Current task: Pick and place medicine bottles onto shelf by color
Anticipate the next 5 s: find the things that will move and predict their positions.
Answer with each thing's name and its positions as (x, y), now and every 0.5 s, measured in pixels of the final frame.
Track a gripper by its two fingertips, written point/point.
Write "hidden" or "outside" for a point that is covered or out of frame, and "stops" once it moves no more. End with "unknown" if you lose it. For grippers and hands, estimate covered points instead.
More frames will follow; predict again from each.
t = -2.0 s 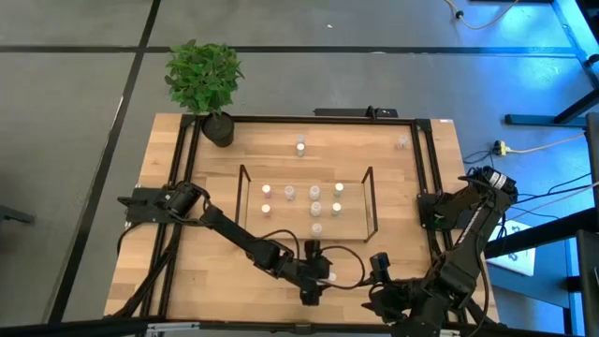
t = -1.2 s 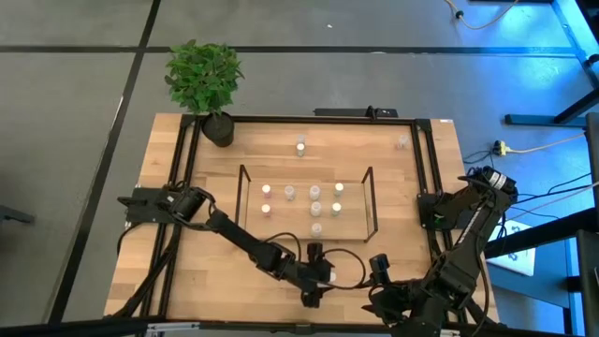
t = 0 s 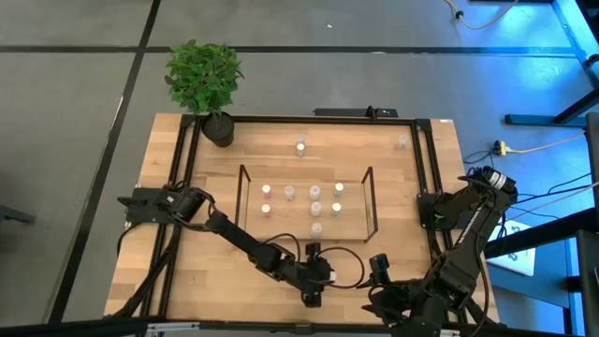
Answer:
pink bottle with white cap: (330, 277) (328, 280) (314, 274) (296, 266) (279, 254) (266, 244) (267, 240) (270, 235) (267, 238) stops
robot's left gripper: (333, 273)/(334, 282) (332, 277)/(332, 283) (323, 283)/(324, 289) (304, 270)/(305, 276) (281, 249)/(284, 254) (267, 240)/(270, 244) (268, 237)/(272, 242) (271, 231)/(275, 235) (265, 235)/(269, 239) stops
robot's right gripper: (363, 307)/(357, 288) (363, 307)/(357, 288) (362, 307)/(357, 288) (362, 308)/(357, 289) (362, 308)/(357, 289) (345, 284)/(346, 265) (345, 284)/(345, 265) (356, 308)/(350, 289) (361, 316)/(354, 296) (361, 315)/(354, 296) (356, 309)/(351, 290)

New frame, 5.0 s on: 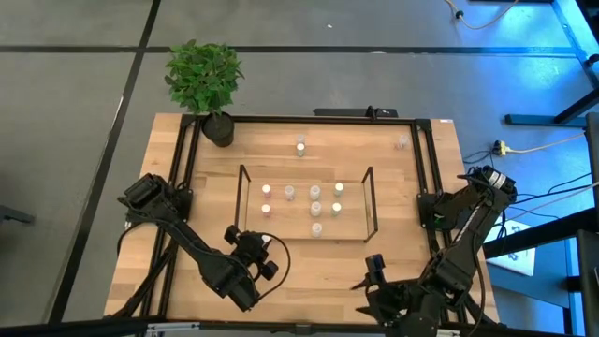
pink bottle with white cap: (266, 241) (268, 239) (271, 229) (271, 229) hidden hidden (271, 261) (274, 258) (268, 251) (265, 243) (266, 236)
robot's left gripper: (267, 236)/(271, 239) (269, 234)/(273, 238) (272, 226)/(276, 230) (274, 229)/(278, 233) (275, 226)/(279, 230) (277, 223)/(281, 228) (275, 247)/(278, 251) (278, 253)/(282, 258) (267, 244)/(272, 247) (268, 235)/(273, 238) (266, 232)/(271, 235)
robot's right gripper: (356, 309)/(351, 290) (348, 293)/(347, 274) (348, 294)/(346, 275) (348, 294)/(346, 275) (348, 294)/(346, 275) (348, 294)/(346, 275) (348, 294)/(346, 275) (348, 294)/(346, 275) (347, 294)/(346, 274) (347, 292)/(346, 273) (344, 282)/(345, 264)

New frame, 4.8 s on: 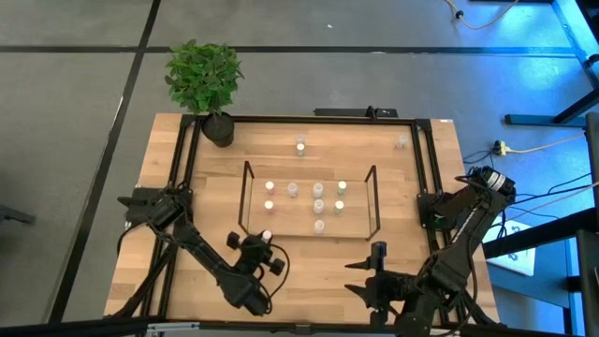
robot's left gripper: (267, 231)/(272, 234) (267, 230)/(272, 233) (268, 228)/(272, 230) (268, 225)/(273, 228) (267, 226)/(272, 228) (269, 223)/(274, 225) (267, 223)/(274, 226) (263, 222)/(275, 227) (262, 226)/(274, 232) (262, 230)/(274, 237) (268, 246)/(278, 258)
robot's right gripper: (345, 285)/(346, 266) (341, 280)/(343, 262) (342, 284)/(342, 266) (351, 303)/(348, 284) stops

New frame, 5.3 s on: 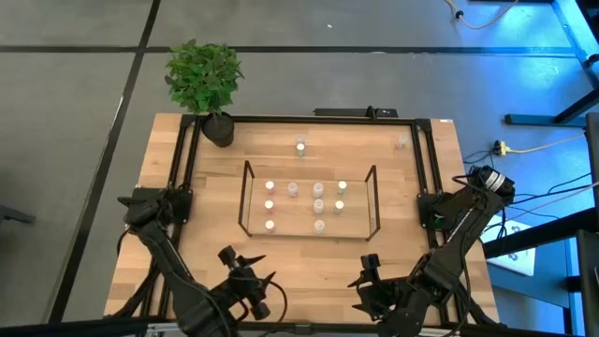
robot's left gripper: (266, 255)/(275, 270) (255, 261)/(263, 277) (256, 261)/(263, 276) (261, 254)/(268, 269) (268, 241)/(276, 256) (275, 223)/(284, 235) (266, 237)/(274, 251) (268, 233)/(276, 247) (278, 204)/(287, 217) (282, 182)/(291, 195) (282, 185)/(290, 198)
robot's right gripper: (353, 306)/(349, 287) (353, 306)/(348, 287) (344, 316)/(340, 296) (337, 247)/(339, 229) (349, 175)/(357, 161) (329, 161)/(334, 148) (350, 155)/(356, 144) (379, 127)/(391, 122) (389, 122)/(401, 118) (395, 122)/(408, 119) (392, 137)/(404, 134)

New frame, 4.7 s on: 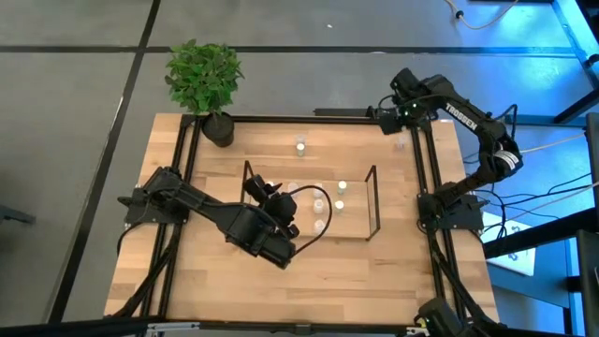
robot's left gripper: (282, 184)/(290, 197) (281, 185)/(290, 197) (282, 180)/(292, 193) (282, 170)/(292, 181) stops

